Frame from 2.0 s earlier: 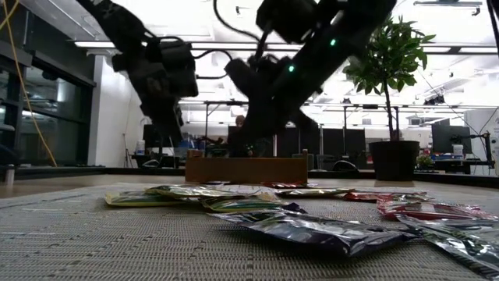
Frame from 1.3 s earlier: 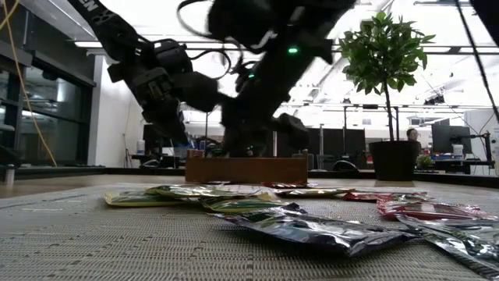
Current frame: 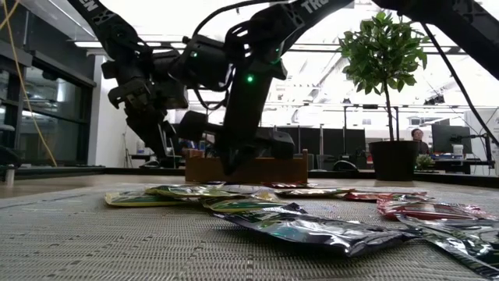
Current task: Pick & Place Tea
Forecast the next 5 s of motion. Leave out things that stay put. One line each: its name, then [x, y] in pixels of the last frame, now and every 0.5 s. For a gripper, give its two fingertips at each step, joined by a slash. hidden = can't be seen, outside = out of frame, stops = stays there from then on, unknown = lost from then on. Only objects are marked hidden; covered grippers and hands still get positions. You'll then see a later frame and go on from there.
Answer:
green and yellow tea packet: [147, 200] [143, 201] [139, 203] [136, 205] [132, 206] stops
green and yellow tea packet: [244, 205] [246, 207] [248, 209] stops
purple foil tea packet: [313, 230] [325, 235] [336, 241] [347, 246] [361, 251] [361, 251] [361, 251] [361, 251] [361, 251] [360, 251] [355, 249]
red foil tea packet: [433, 212] [440, 213] [447, 215] [454, 216] [459, 218] [459, 218] [459, 218] [459, 218] [459, 218] [458, 217] [455, 216]
robot's left gripper: [164, 157]/[164, 157] [166, 156]/[166, 156] [167, 156]/[167, 156] [175, 149]/[173, 145] [170, 166]/[167, 159] [167, 173]/[164, 166] [169, 172]/[166, 165] [170, 172]/[166, 165] [169, 172]/[166, 165] [170, 171]/[167, 164] [175, 182]/[175, 173]
robot's right gripper: [229, 171]/[229, 171] [230, 178]/[230, 178] [230, 183]/[230, 183] [225, 190]/[225, 190] [221, 190]/[221, 190] [223, 180]/[223, 180] [223, 175]/[223, 175] [233, 178]/[233, 178] [231, 183]/[231, 183] [229, 190]/[229, 190] [227, 191]/[227, 191]

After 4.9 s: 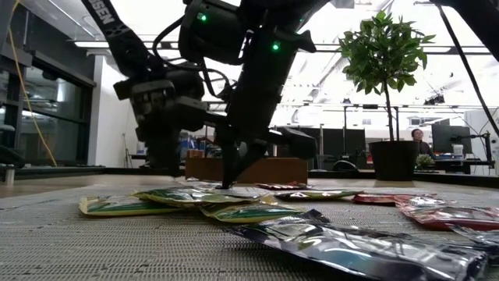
dark foil tea packet: [200, 184] [199, 183] [192, 183] [187, 183] [187, 183] [186, 161] [187, 105] [168, 89] [176, 74] [190, 59] [197, 55]
green and yellow tea packet: [192, 197] [192, 197] [185, 198] [180, 199] stops
green and yellow tea packet: [129, 206] [129, 206] [115, 207] [105, 207] stops
green and yellow tea packet: [249, 212] [249, 212] [240, 214] [233, 215] stops
purple foil tea packet: [355, 249] [355, 249] [340, 251] [329, 253] stops
robot's left gripper: [176, 177]/[176, 168] [177, 187]/[177, 178] [181, 186]/[182, 177] [185, 184]/[185, 174] [181, 180]/[181, 180] [178, 165]/[178, 165] [182, 100]/[182, 100] [160, 90]/[160, 90] [173, 67]/[173, 67] [182, 58]/[182, 58] [194, 54]/[194, 54]
robot's right gripper: [226, 191]/[226, 191] [224, 191]/[224, 191] [219, 193]/[219, 193] [208, 192]/[208, 192] [209, 186]/[209, 186] [236, 104]/[236, 104] [234, 86]/[234, 86] [200, 45]/[200, 45] [208, 44]/[208, 44] [213, 36]/[218, 45] [213, 35]/[220, 50]

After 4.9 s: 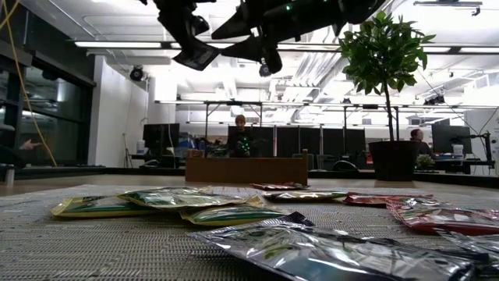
dark foil tea packet: [196, 55] [201, 53] [204, 50] [205, 47] [205, 20] [205, 5] [207, 1] [207, 1] [207, 6] [204, 33] [205, 68]
robot's left gripper: [191, 55]/[191, 55] [199, 53]/[199, 53] [199, 54]/[199, 54] [188, 36]/[188, 35] [197, 17]/[197, 17] outside outside outside outside [196, 7]/[196, 7] [203, 80]/[203, 80]
robot's right gripper: [212, 34]/[220, 49] [216, 44]/[221, 54] [220, 51]/[220, 52] [220, 50]/[221, 50] [219, 18]/[219, 18] [220, 4]/[220, 4] outside outside outside [230, 2]/[242, 16] [300, 0]/[309, 15]

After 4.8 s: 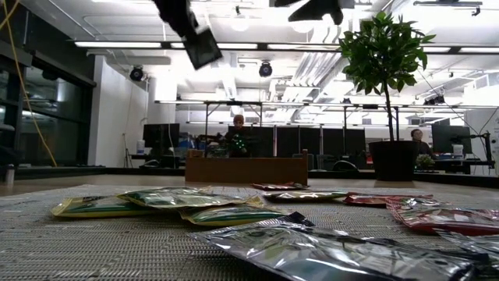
dark foil tea packet: [202, 49] [210, 96] [216, 135] [215, 140] [215, 144] [214, 151] [216, 158] stops
robot's left gripper: [198, 46]/[198, 46] [207, 117]/[207, 117] [213, 125]/[213, 125] [212, 124]/[212, 124] [211, 134]/[211, 134] [212, 136]/[211, 136] [216, 135]/[211, 134] [239, 93]/[236, 92] [241, 69]/[237, 65] [247, 29]/[241, 22] [223, 21]/[213, 11]
robot's right gripper: [277, 4]/[287, 18] [307, 4]/[316, 18] [307, 5]/[316, 19] [307, 5]/[316, 19] [307, 5]/[316, 19] [307, 5]/[316, 19] [308, 6]/[316, 20] [326, 17]/[332, 32] [368, 19]/[367, 36] [392, 8]/[383, 31] outside/[397, 2]

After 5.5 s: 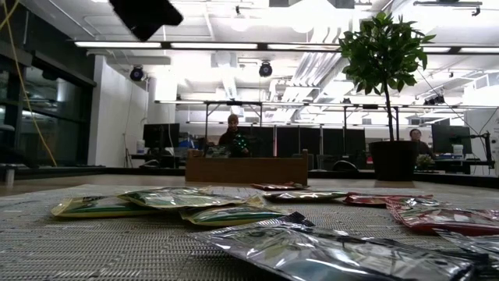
green and yellow tea packet: [180, 199] [180, 199] [180, 199] [180, 199] [190, 201] [187, 205] [187, 205] [187, 205] [188, 205] [193, 206] [200, 206]
green and yellow tea packet: [233, 215] [233, 215] [233, 215] [233, 215] [239, 216] [242, 216] [242, 216] [242, 216] [242, 216] [244, 217] [247, 218]
robot's left gripper: [179, 16]/outside [178, 45]/[175, 13] [148, 98]/[148, 96] [164, 144]/[164, 144] [148, 205]/[148, 205] [141, 237]/[141, 237] [139, 240]/[139, 240] [142, 238]/[142, 238] [146, 236]/[146, 236] [133, 244]/[133, 244] [158, 239]/[158, 239]
robot's right gripper: outside [295, 11]/[298, 62] [296, 31]/[295, 75] [269, 61]/[280, 105] [269, 87]/[282, 129] [240, 106]/[262, 151] [212, 150]/[238, 194] [202, 150]/[225, 196] [210, 156]/[231, 200] [218, 156]/[232, 199] [216, 166]/[231, 214]

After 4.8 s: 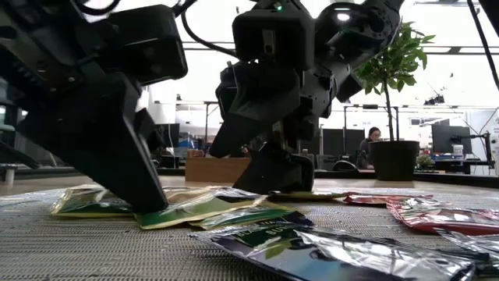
green and yellow tea packet: [198, 206] [202, 205] [204, 204] [202, 200] [196, 192] [262, 118] [289, 73] [264, 77] [257, 117] [253, 141] [253, 142]
robot's left gripper: [153, 240]/[153, 240] [159, 238]/[159, 238] [159, 238]/[159, 238] [158, 208]/[157, 208] [153, 90]/[153, 89] [166, 43]/[166, 42] [147, 73]/[147, 72] [176, 70]/[176, 70] [178, 77]/[178, 77] [179, 83]/[179, 83] [177, 85]/[177, 85]
robot's right gripper: [217, 166]/[231, 213] [223, 167]/[234, 208] [229, 193]/[230, 194] [227, 179]/[227, 179] [223, 162]/[223, 162] [284, 87]/[284, 87] [311, 60]/[311, 60] [263, 59]/[263, 59] [268, 107]/[268, 107] [255, 127]/[255, 127] [256, 128]/[256, 128]

